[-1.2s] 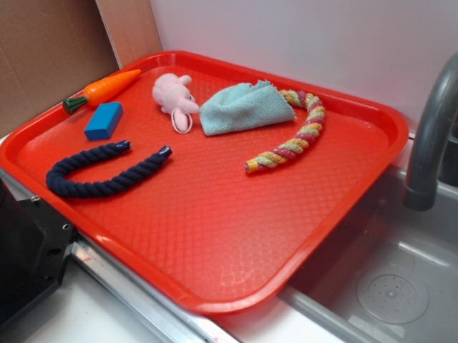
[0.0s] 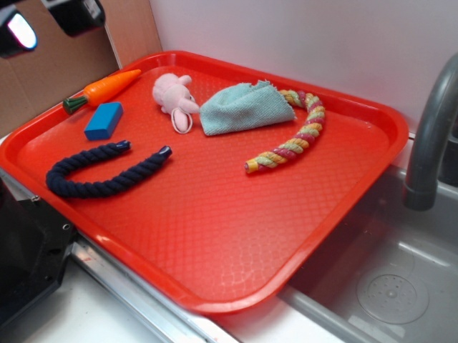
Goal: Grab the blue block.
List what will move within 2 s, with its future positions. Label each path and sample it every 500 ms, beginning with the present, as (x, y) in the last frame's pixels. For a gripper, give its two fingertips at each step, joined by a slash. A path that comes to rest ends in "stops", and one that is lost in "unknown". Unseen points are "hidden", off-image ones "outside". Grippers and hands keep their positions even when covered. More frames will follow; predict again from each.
robot's right gripper: (35, 51)/(89, 32) (68, 80)/(117, 69) (89, 113)/(135, 108) (95, 121)/(139, 119) (105, 121)/(137, 118)

